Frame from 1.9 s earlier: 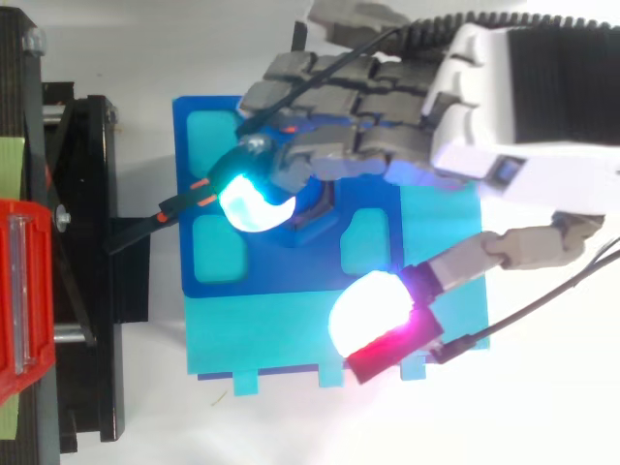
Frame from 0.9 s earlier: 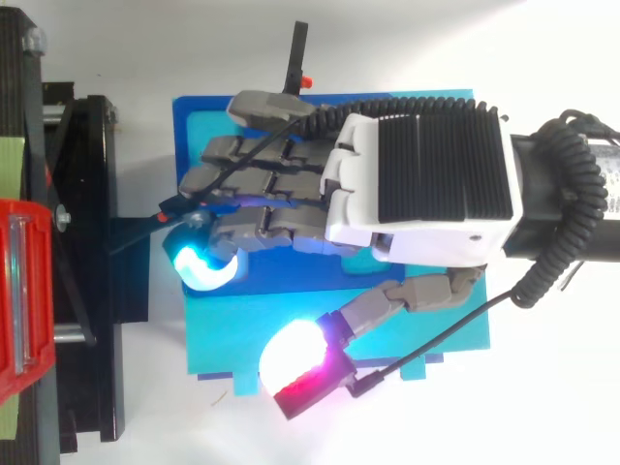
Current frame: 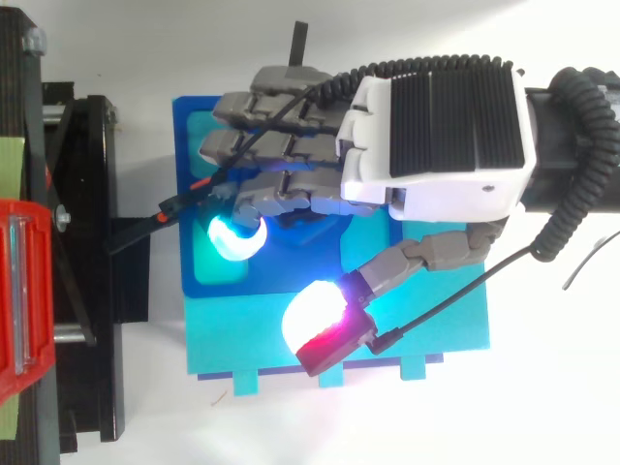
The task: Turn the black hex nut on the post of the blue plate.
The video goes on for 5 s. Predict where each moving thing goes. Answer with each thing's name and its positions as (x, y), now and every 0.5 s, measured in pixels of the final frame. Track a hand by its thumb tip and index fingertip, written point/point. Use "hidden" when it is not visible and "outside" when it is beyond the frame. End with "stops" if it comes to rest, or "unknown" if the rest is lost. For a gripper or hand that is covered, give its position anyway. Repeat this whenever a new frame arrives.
five-fingered robot hand: (299, 339)/(230, 236) (298, 340)/(227, 236) (303, 318)/(228, 218) (308, 294)/(230, 197) (325, 257)/(238, 166) (348, 217)/(256, 131) (359, 187)/(271, 106) (320, 214)/(231, 122) (306, 262)/(224, 171) (303, 278)/(223, 188) (305, 285)/(225, 195)

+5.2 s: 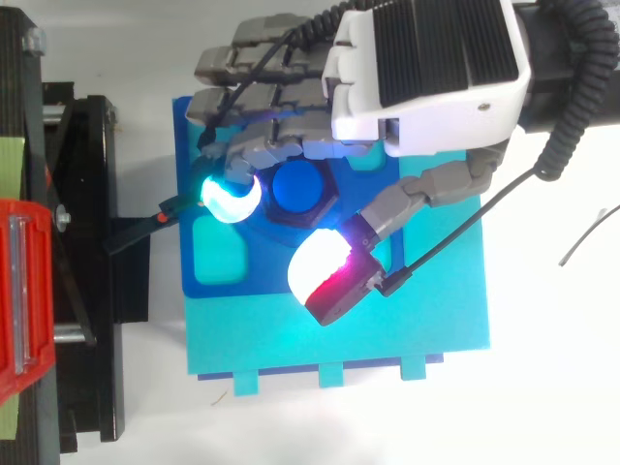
five-fingered robot hand: (306, 288)/(226, 198) (311, 281)/(228, 194) (326, 253)/(234, 170) (352, 209)/(259, 135) (373, 174)/(279, 108) (370, 161)/(272, 91) (317, 221)/(220, 141) (308, 267)/(218, 188) (317, 282)/(228, 210) (326, 261)/(233, 195) (335, 238)/(235, 171)

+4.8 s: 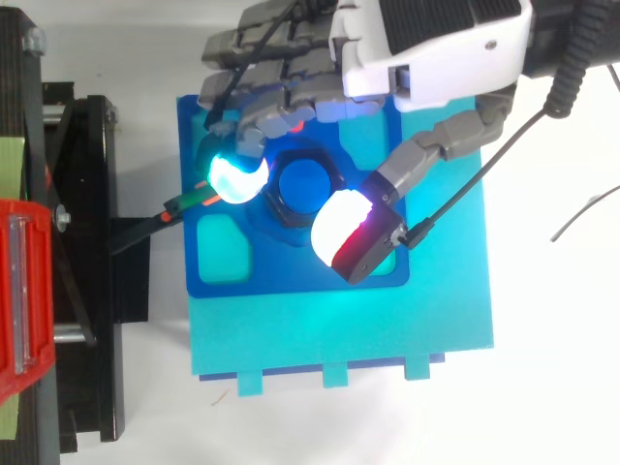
five-fingered robot hand: (329, 246)/(233, 178) (343, 227)/(238, 160) (357, 207)/(249, 142) (371, 186)/(267, 127) (375, 172)/(266, 115) (341, 196)/(222, 132) (316, 274)/(205, 202) (326, 262)/(224, 193) (327, 263)/(226, 189) (337, 256)/(231, 180) (363, 207)/(254, 137)

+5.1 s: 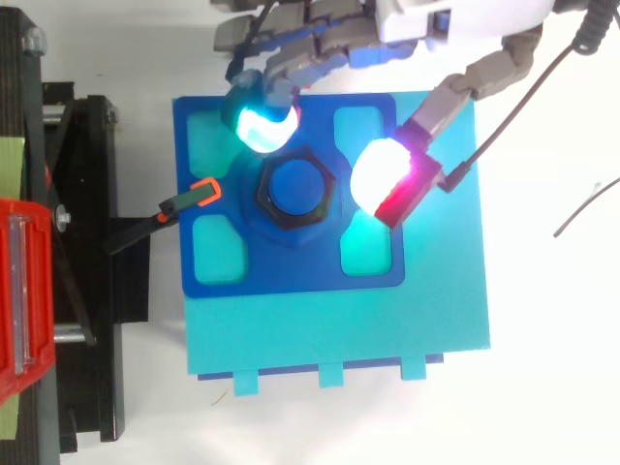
five-fingered robot hand: (369, 196)/(260, 127) (393, 152)/(278, 87) (378, 137)/(259, 62) (354, 167)/(238, 84) (341, 215)/(231, 131) (328, 263)/(225, 178) (324, 283)/(224, 198) (323, 284)/(223, 200) (320, 289)/(221, 204) (320, 286)/(221, 203) (324, 272)/(223, 192)

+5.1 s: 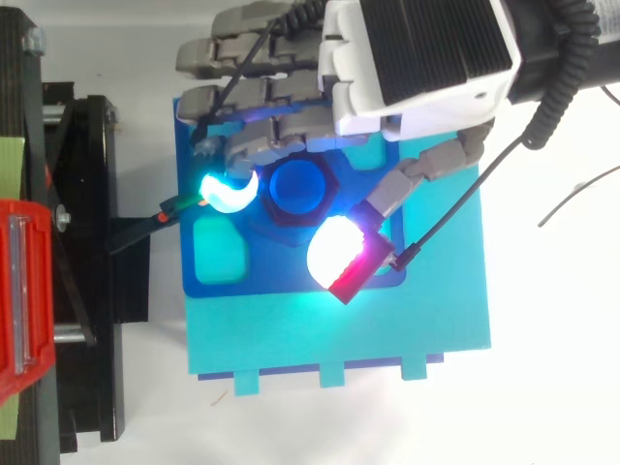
five-fingered robot hand: (325, 270)/(224, 191) (339, 242)/(233, 165) (350, 216)/(242, 139) (349, 206)/(232, 124) (322, 246)/(205, 159) (316, 290)/(208, 205) (323, 300)/(219, 219) (318, 262)/(224, 177) (320, 254)/(225, 169) (316, 258)/(219, 172) (309, 281)/(204, 192)

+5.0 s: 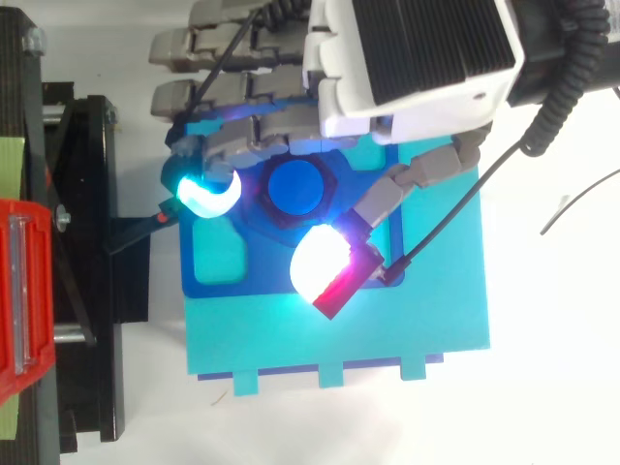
five-fingered robot hand: (308, 283)/(202, 194) (319, 297)/(221, 212) (322, 284)/(226, 201) (324, 276)/(226, 193) (328, 270)/(226, 188) (336, 267)/(226, 189) (347, 249)/(228, 188) (337, 248)/(230, 188) (339, 246)/(231, 188) (339, 247)/(231, 188) (338, 281)/(229, 190)

